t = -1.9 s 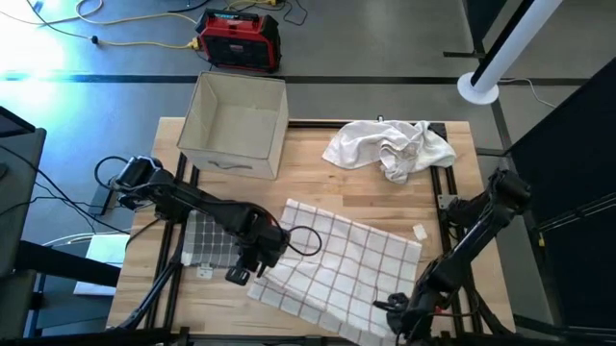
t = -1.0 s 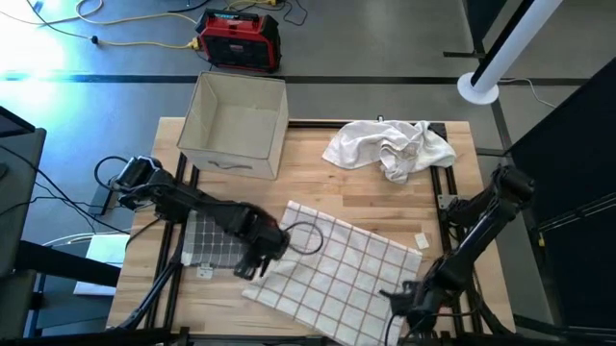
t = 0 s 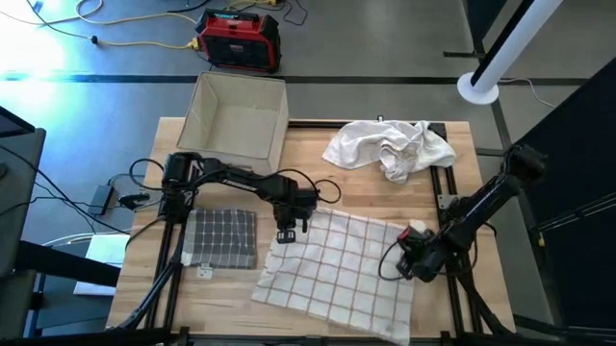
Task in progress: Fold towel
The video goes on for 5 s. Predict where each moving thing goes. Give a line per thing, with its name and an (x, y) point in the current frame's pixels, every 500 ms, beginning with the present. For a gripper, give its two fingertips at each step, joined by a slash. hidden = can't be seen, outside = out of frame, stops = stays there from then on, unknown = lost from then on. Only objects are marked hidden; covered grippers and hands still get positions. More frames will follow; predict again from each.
white checked towel: (337, 271) (348, 259) (348, 259) (348, 259) (348, 259) (348, 259) (349, 259) (350, 259) (349, 258) (344, 249) (341, 228)
left gripper: (302, 232)/(306, 232) (297, 217)/(302, 217) (289, 203)/(299, 203) (288, 200)/(299, 200) (289, 199)/(301, 199) (288, 193)/(300, 193) (289, 192)/(301, 192) (293, 193)/(305, 193) (305, 200)/(309, 200) (298, 198)/(302, 198) (288, 197)/(292, 197)
right gripper: (399, 266)/(402, 269) (413, 245)/(416, 248) (416, 223)/(423, 231) (406, 210)/(413, 218) (392, 205)/(402, 210) (388, 203)/(400, 207) (390, 209)/(400, 212) (394, 211)/(399, 212) (395, 210)/(398, 211) (396, 206)/(399, 207) (401, 204)/(404, 206)

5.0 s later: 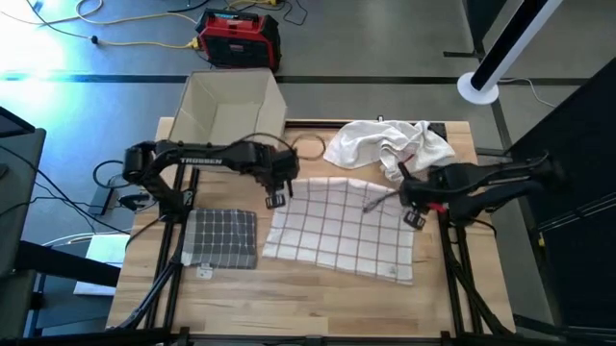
white checked towel: (341, 228) (343, 237) (346, 246) (345, 249) stops
beige fabric box: (228, 120) (234, 128) (241, 136) (241, 136) (241, 136) (241, 136) (241, 136) (240, 131) (241, 129) stops
left gripper: (288, 197)/(292, 197) (283, 225)/(287, 226) (278, 254)/(282, 255) (278, 252)/(283, 253) (279, 242)/(285, 242) (284, 197)/(295, 196) (288, 161)/(299, 157) (293, 142)/(303, 136) (293, 133)/(303, 127) (290, 126)/(299, 119) (286, 118)/(295, 113)
right gripper: (401, 204)/(404, 206) (405, 232)/(408, 234) (408, 259)/(411, 262) (406, 264)/(410, 268) (403, 262)/(408, 268) (394, 238)/(400, 246) (389, 228)/(395, 237) stops

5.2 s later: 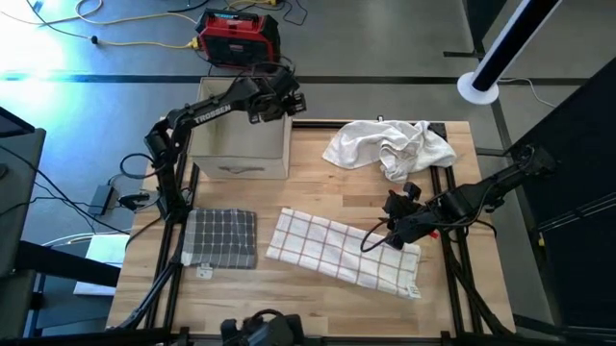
white checked towel: (345, 252) (345, 252) (345, 252) (345, 252) (345, 252) (346, 251) (353, 248) (343, 244) (324, 241) (316, 242) (316, 242)
left gripper: (285, 115)/(293, 111) (276, 137)/(287, 134) (269, 203)/(283, 205) (269, 214)/(280, 215) (276, 217)/(282, 218) (280, 220)/(283, 221) (279, 226)/(283, 227) (279, 229)/(283, 230) (279, 228)/(283, 229) (276, 227)/(282, 228) (273, 225)/(284, 226)
right gripper: (387, 224)/(394, 234) (394, 232)/(401, 241) (405, 244)/(412, 254) (403, 268)/(409, 277) (404, 271)/(408, 276) (406, 270)/(409, 273) (413, 257)/(416, 260) (378, 243)/(381, 245) (322, 232)/(324, 235) (300, 229)/(303, 234) (315, 221)/(320, 232)

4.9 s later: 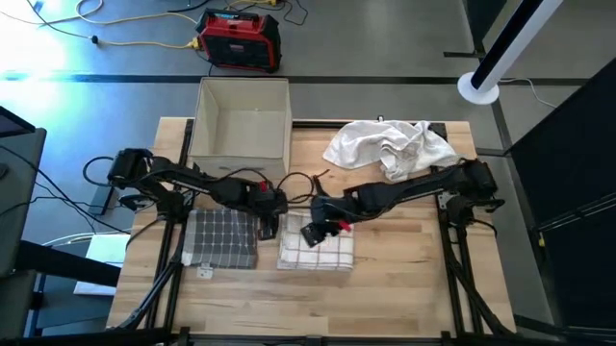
white checked towel: (316, 242) (316, 242) (315, 243) (315, 244) (314, 244) (313, 244) (312, 244) (311, 244) (308, 244) (291, 232) (265, 232)
left gripper: (269, 226)/(280, 227) (286, 221)/(297, 221) (284, 232)/(295, 232) (283, 242)/(293, 242) (284, 249)/(294, 248) (292, 237)/(303, 235) (302, 228)/(313, 225) (311, 229)/(321, 227) (309, 228)/(313, 227) (289, 229)/(293, 229) (269, 226)/(273, 226)
right gripper: (311, 220)/(316, 231) (331, 227)/(337, 236) (335, 239)/(340, 247) (339, 250)/(344, 258) (343, 258)/(348, 265) (349, 249)/(354, 256) (353, 242)/(359, 250) (354, 243)/(360, 252) (355, 243)/(361, 252) (354, 235)/(360, 244) (354, 232)/(360, 241)

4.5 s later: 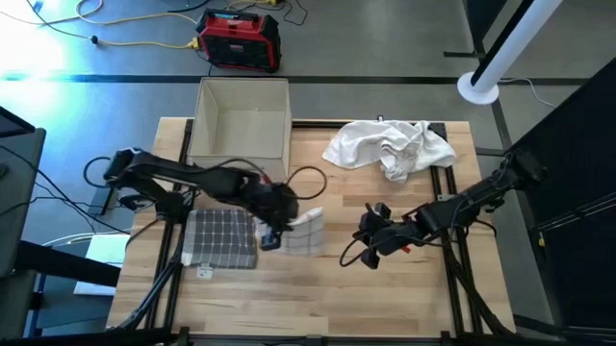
white checked towel: (291, 232) (265, 232) (239, 233) (219, 233) (219, 232) (219, 230) (219, 229) (223, 228) (238, 227) stops
grey checked towel: (219, 238) (220, 236) (222, 234) (222, 231) (223, 230) (224, 230) (224, 229) (227, 228) (239, 226) stops
left gripper: (289, 229)/(293, 229) (269, 226)/(273, 226) (250, 224)/(253, 223) (234, 222)/(238, 220) (232, 220)/(239, 217) (230, 219)/(239, 214) (232, 220)/(242, 215) (245, 231)/(253, 226) (251, 219)/(259, 214) (237, 199)/(248, 195) (230, 186)/(242, 181)
right gripper: (354, 235)/(360, 244) (354, 232)/(360, 241) (353, 229)/(359, 238) (353, 226)/(359, 235) (353, 225)/(359, 235) (353, 224)/(358, 234) (352, 224)/(358, 233) (352, 223)/(358, 233) (354, 221)/(359, 231) (361, 204)/(366, 214) (371, 181)/(375, 192)

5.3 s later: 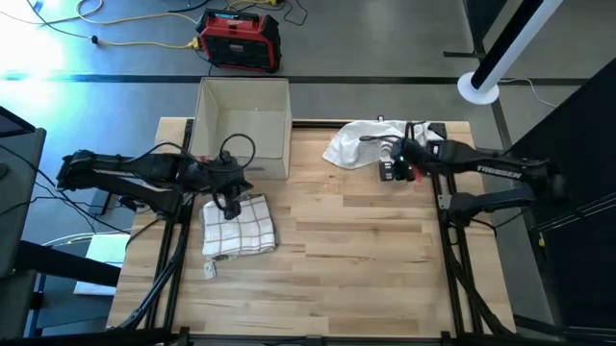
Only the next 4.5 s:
plain white towel: (390, 148) (390, 148) (390, 148) (383, 157) (363, 185) (340, 179) (321, 143) (356, 199) (375, 224) (383, 233)
left gripper: (242, 194)/(253, 186) (257, 198)/(267, 193) (262, 204)/(271, 200) (263, 206)/(271, 202) (263, 207)/(273, 203) (265, 206)/(275, 202) (268, 205)/(278, 201) (269, 203)/(279, 199) (269, 198)/(280, 194) (269, 197)/(280, 193)
right gripper: (385, 154)/(388, 167) (401, 140)/(409, 152) (396, 150)/(398, 153) (381, 156)/(384, 159) (378, 171)/(380, 174) (369, 166)/(371, 169) (351, 144)/(353, 147) (374, 213)/(376, 216) (386, 243)/(389, 246) (381, 240)/(386, 248)

